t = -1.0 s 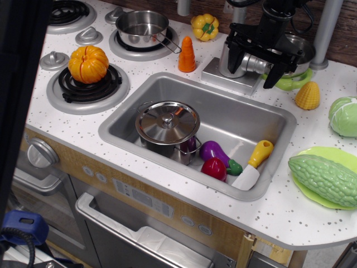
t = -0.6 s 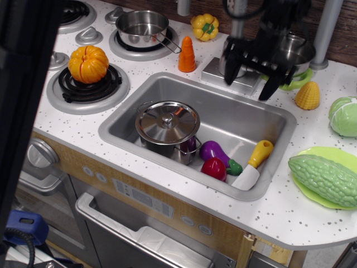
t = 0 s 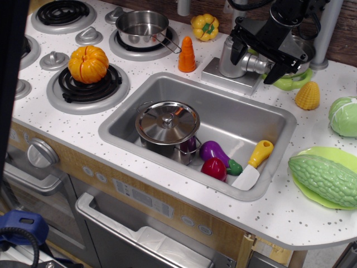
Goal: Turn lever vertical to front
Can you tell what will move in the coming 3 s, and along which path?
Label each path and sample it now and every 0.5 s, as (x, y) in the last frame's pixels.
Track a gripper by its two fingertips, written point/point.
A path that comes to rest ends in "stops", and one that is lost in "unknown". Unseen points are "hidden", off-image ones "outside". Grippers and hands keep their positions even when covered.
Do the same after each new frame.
silver faucet lever: (263, 53) (263, 53) (263, 53) (263, 53) (263, 54) (260, 59) (258, 63)
black gripper: (234, 64)/(267, 84) (243, 42)/(278, 60) (247, 39)/(282, 56) (253, 42)/(277, 53) (254, 45)/(273, 53) (252, 54)/(270, 60) (249, 63)/(268, 68)

